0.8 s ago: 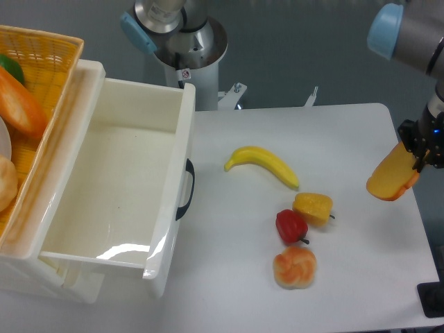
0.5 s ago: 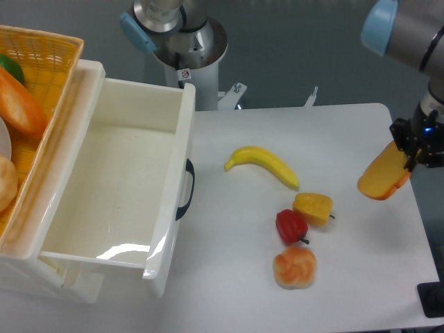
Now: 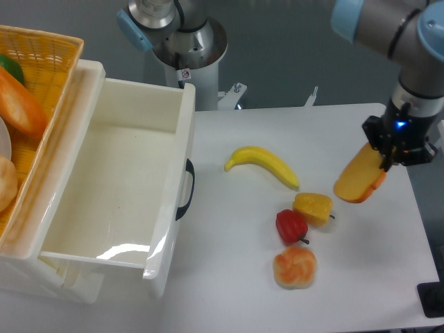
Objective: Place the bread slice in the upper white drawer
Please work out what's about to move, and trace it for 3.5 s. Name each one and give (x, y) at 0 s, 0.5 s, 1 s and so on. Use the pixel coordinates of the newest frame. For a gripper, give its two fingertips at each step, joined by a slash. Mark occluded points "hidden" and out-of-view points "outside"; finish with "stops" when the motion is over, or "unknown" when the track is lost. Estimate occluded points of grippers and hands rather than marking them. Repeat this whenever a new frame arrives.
bread slice: (361, 174) (279, 156) (198, 137) (151, 163) (123, 195) stops
gripper: (385, 165)/(385, 165) (311, 141)/(311, 141) (223, 118)/(223, 118) (178, 139)/(166, 132) (178, 146)/(138, 121) (247, 139)/(203, 121) (334, 159)/(295, 138) (377, 199)/(337, 181)

